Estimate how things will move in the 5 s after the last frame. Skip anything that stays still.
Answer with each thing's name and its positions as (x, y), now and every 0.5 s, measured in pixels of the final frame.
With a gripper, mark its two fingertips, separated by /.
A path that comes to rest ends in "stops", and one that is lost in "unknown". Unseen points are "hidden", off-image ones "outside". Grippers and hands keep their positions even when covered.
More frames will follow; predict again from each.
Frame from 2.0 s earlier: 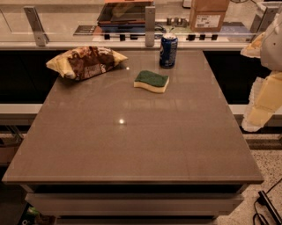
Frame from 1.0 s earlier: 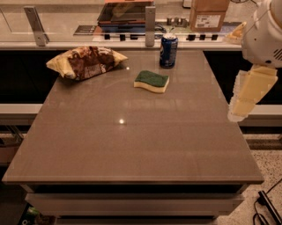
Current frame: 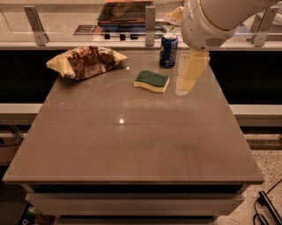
robot gripper with yellow fingers: (181, 93)/(165, 18) (157, 80)/(144, 15) (142, 75)/(130, 14) (136, 73)/(124, 14) (128, 72)/(115, 17) (120, 72)/(106, 19) (112, 72)/(98, 21) (104, 73)/(89, 23) (97, 73)/(80, 24) (92, 75)/(76, 28) (88, 74)/(74, 34)

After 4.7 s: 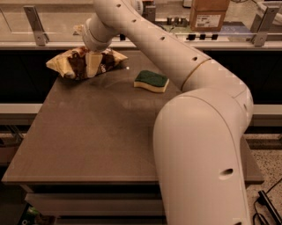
brown and yellow chip bag: (86, 63) (86, 62) (86, 62) (85, 61) (84, 59) (84, 59) (84, 58) (88, 53) (90, 44) (92, 36) (93, 28)
robot gripper with yellow fingers: (90, 76)/(74, 29) (87, 73)/(74, 37) (84, 69)/(74, 44) (81, 66)/(74, 49) (78, 63)/(74, 49) (78, 62)/(74, 48) (78, 58)/(74, 46) (83, 53)/(79, 40) (85, 44)/(81, 30) (87, 36)/(83, 21) (87, 28)/(84, 13)

